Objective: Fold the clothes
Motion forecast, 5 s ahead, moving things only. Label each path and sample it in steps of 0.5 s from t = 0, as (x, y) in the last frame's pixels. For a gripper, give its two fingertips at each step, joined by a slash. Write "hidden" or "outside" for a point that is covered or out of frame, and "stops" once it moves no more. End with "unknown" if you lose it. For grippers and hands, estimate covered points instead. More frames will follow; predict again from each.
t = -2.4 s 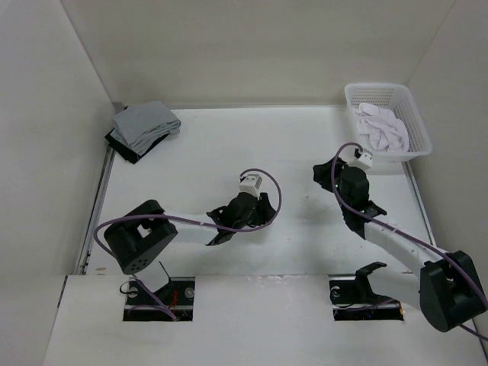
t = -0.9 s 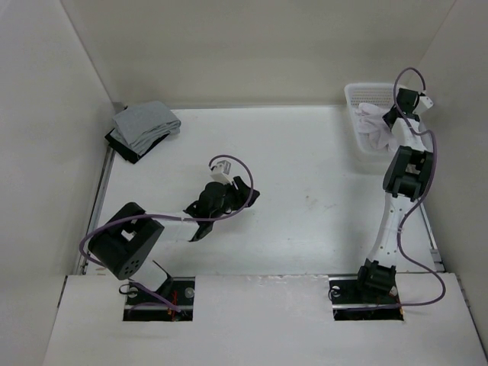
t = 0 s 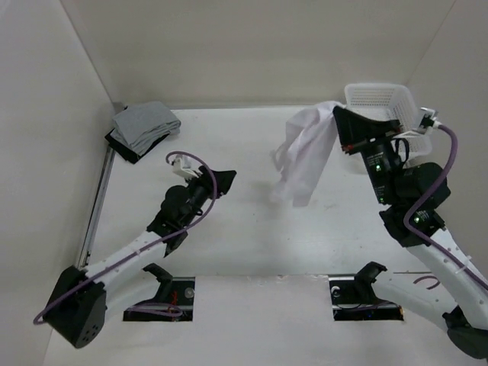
white tank top: (306, 151) (291, 185) (278, 214) (278, 214) (278, 214) (275, 137) (239, 163) (242, 165) (244, 165) (242, 167) (239, 169)
robot's left gripper: (225, 172)/(233, 170) (202, 188)/(210, 184) (243, 185)/(253, 183) (257, 188)/(268, 187) (259, 182)/(261, 181) (223, 91)/(224, 90) (178, 149)/(182, 148) (180, 200)/(186, 196) (225, 224)/(232, 221) (224, 226)/(231, 222) (228, 223)/(230, 222)
robot's right gripper: (333, 106)/(333, 106) (269, 159)/(271, 159) (292, 177)/(293, 177) (293, 193)/(300, 196) (295, 188)/(295, 188) (298, 76)/(298, 76) (293, 177)/(294, 176) (297, 207)/(304, 208) (299, 187)/(301, 187) stops

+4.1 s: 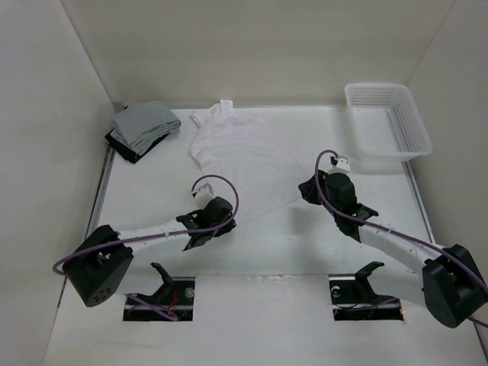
white tank top: (244, 165) (241, 167) (238, 170) (235, 172) (235, 172) (242, 163) (245, 171) (246, 172) (251, 87) (249, 126) (243, 185)
robot's left gripper: (227, 224)/(234, 221) (228, 225)/(233, 222) (214, 212)/(215, 211) (191, 215)/(192, 214) (193, 212)/(194, 211) (193, 196)/(194, 195) (128, 122)/(128, 122) (164, 94)/(165, 92) (163, 52)/(164, 50) (174, 121)/(175, 120) (178, 201)/(179, 200)
robot's right gripper: (300, 185)/(302, 186) (300, 185)/(302, 185) (304, 186)/(310, 188) (291, 206)/(297, 208) (290, 211)/(292, 211) (295, 186)/(295, 186) (387, 106)/(387, 106) (319, 85)/(319, 85) (316, 28)/(316, 28) (312, 124)/(312, 124) (293, 240)/(293, 240)

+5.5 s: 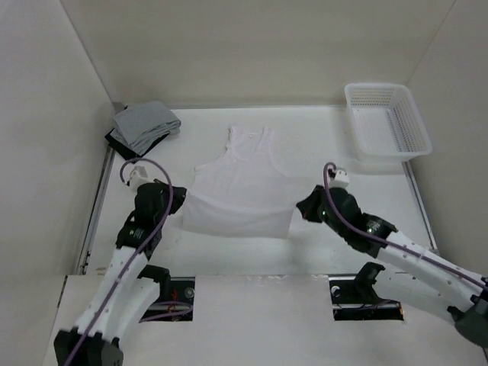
white tank top: (242, 191) (247, 150) (249, 152) (249, 152) (249, 152) (248, 153) (242, 167) (243, 213) (246, 200) (246, 201) (247, 203)
robot's left gripper: (183, 190)/(184, 188) (189, 106)/(193, 101) (195, 174)/(199, 169) (196, 181)/(200, 176) (198, 180)/(200, 178) (198, 179)/(200, 177) (182, 151)/(183, 150) (178, 156)/(180, 154) (192, 152)/(193, 150) (190, 182)/(191, 180) (191, 207)/(193, 205)
robot's right gripper: (297, 204)/(297, 204) (298, 105)/(302, 108) (290, 163)/(290, 163) (291, 181)/(293, 182) (293, 181)/(297, 183) (290, 183)/(290, 183) (301, 160)/(301, 160) (304, 167)/(304, 167) (294, 150)/(294, 150) (298, 184)/(298, 184) (299, 216)/(299, 216)

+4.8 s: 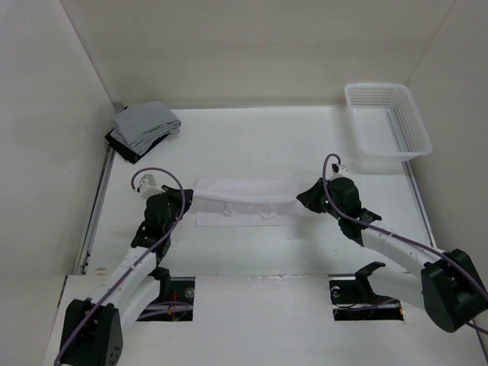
white tank top: (246, 201) (251, 207) (251, 207) (254, 208) (255, 207) (256, 206) (254, 206) (246, 207) (241, 208) stops
robot's left gripper: (190, 191)/(191, 190) (192, 208)/(193, 207) (196, 209)/(199, 207) (239, 214)/(243, 213) (239, 222)/(243, 221) (229, 209)/(233, 207) (213, 200)/(216, 198) (202, 198)/(205, 195) (226, 209)/(229, 208) (221, 222)/(225, 220) (216, 207)/(222, 204)
robot's right gripper: (297, 196)/(297, 196) (302, 222)/(302, 222) (303, 215)/(309, 219) (298, 208)/(305, 212) (298, 209)/(298, 209) (306, 191)/(306, 191) (251, 188)/(251, 188) (220, 200)/(228, 198) (228, 187)/(228, 187) (218, 187)/(218, 187) (216, 167)/(217, 168)

